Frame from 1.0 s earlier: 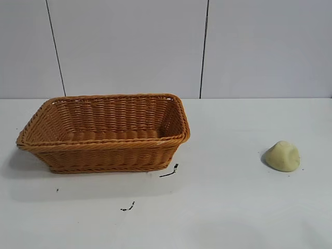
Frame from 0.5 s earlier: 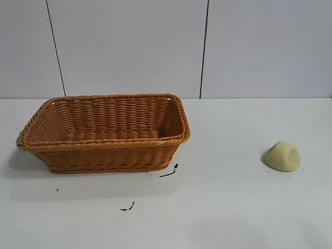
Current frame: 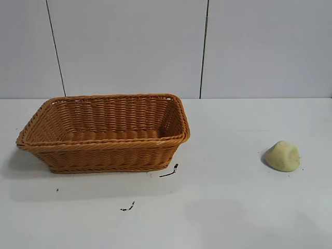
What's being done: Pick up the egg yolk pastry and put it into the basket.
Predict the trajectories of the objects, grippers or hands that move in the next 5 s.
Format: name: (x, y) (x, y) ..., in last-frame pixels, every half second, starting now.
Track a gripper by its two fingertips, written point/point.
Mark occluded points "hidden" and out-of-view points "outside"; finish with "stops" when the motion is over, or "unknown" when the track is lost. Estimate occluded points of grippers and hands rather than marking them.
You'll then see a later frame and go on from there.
pale yellow egg yolk pastry: (283, 156) (283, 156) (283, 156) (283, 156) (283, 150) (285, 139) (286, 129) (252, 62) (153, 67) (132, 121) (130, 134)
black robot gripper: outside (331, 113)/(331, 109) (304, 117)/(327, 113) (271, 134)/(313, 130) (265, 139)/(306, 134) (272, 137)/(302, 130) (279, 134)/(297, 127) (247, 68)/(265, 57) (149, 73)/(164, 62) (127, 127)/(142, 116) (115, 103)/(155, 92)

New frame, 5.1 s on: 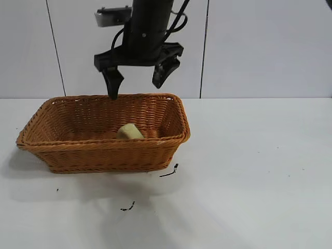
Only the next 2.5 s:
black robot gripper: (113, 99)/(157, 88) (214, 73)/(255, 69) (258, 64)/(301, 64) (292, 39)/(331, 40) outside outside

